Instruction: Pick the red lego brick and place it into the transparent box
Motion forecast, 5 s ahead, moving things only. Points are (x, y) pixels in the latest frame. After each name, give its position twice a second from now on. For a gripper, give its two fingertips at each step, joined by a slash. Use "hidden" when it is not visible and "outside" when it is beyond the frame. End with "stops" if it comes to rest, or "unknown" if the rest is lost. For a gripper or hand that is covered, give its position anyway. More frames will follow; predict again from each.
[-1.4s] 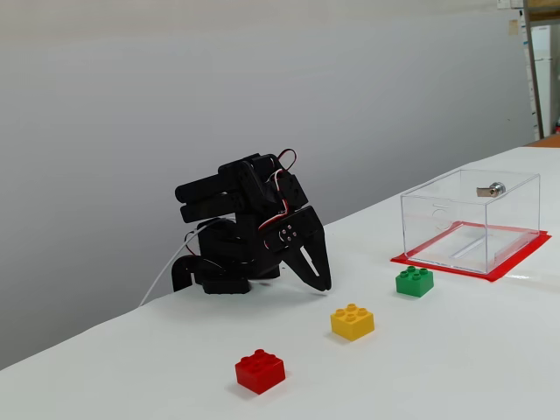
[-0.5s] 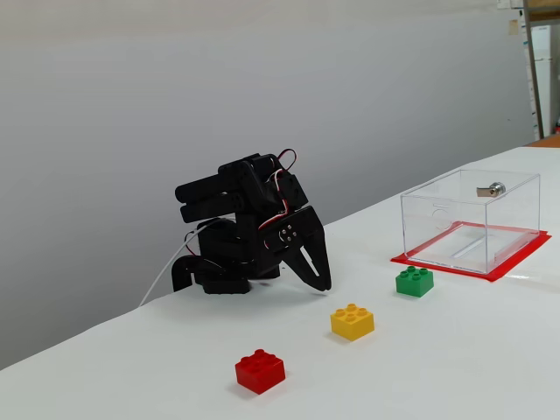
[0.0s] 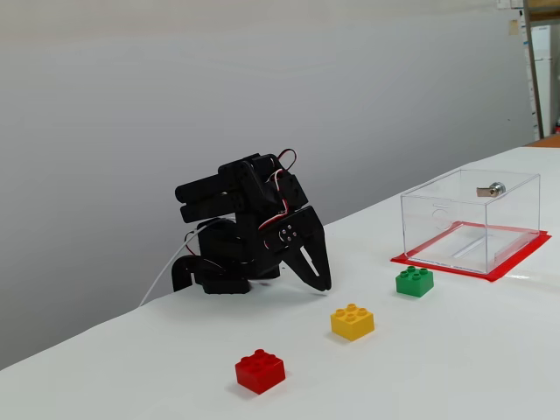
gripper: (309, 294)/(309, 294) (309, 294)/(309, 294) (311, 290)/(311, 290) (302, 243)/(302, 243) (275, 255)/(275, 255) (271, 284)/(271, 284) (262, 309)/(262, 309) (249, 335)/(249, 335) (250, 338)/(276, 334) (255, 341)/(307, 329) (261, 354)/(310, 337)

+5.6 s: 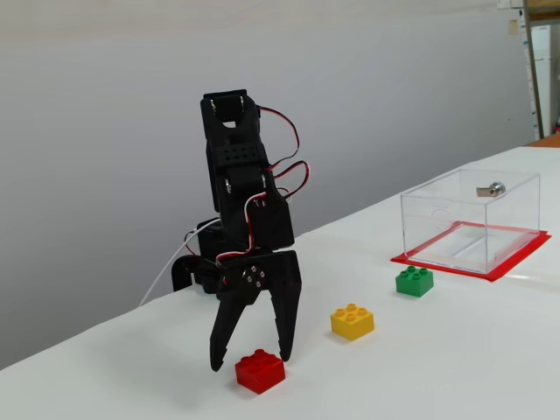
red lego brick: (260, 371) (260, 371) (260, 371) (272, 366) (272, 364) (284, 291) (318, 208) (357, 179) (396, 150) (435, 122) (445, 140)
gripper: (262, 363)/(318, 346) (262, 365)/(318, 349) (260, 369)/(317, 352) (261, 373)/(289, 364) (262, 372)/(288, 365) (274, 313)/(304, 308) (311, 238)/(340, 230) (374, 189)/(398, 180) (420, 167)/(430, 160) (430, 149)/(430, 143) (433, 158)/(428, 154)

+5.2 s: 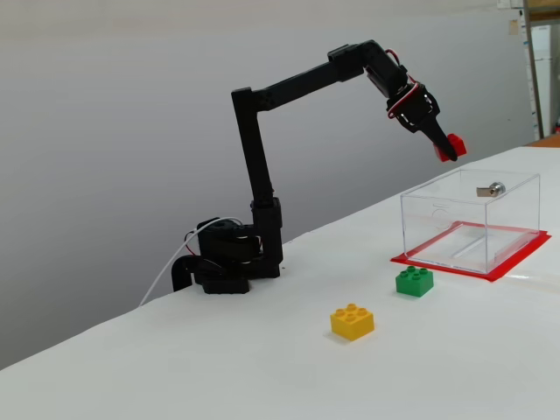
red lego brick: (450, 148) (473, 151) (468, 150) (452, 226) (471, 239) stops
gripper: (439, 172)/(433, 167) (458, 175)/(451, 169) (453, 176)/(445, 171) (451, 176)/(435, 166) (455, 179)/(448, 174) (459, 135)/(459, 135) (426, 82)/(426, 82) (356, 84)/(356, 84) (330, 139)/(330, 139) (339, 197)/(339, 197) (343, 254)/(343, 254)

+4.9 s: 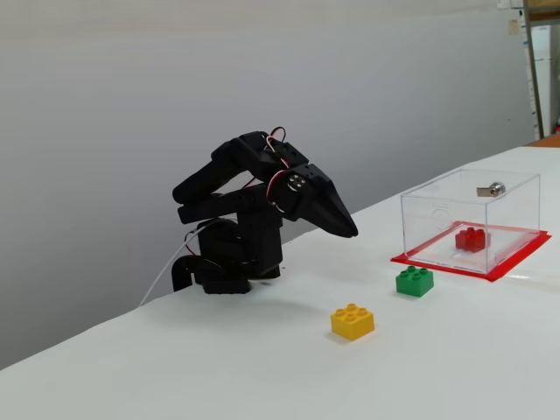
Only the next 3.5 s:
gripper: (343, 247)/(343, 247) (339, 285)/(339, 285) (323, 297)/(323, 297) (303, 297)/(303, 297) (307, 295)/(307, 295) stops

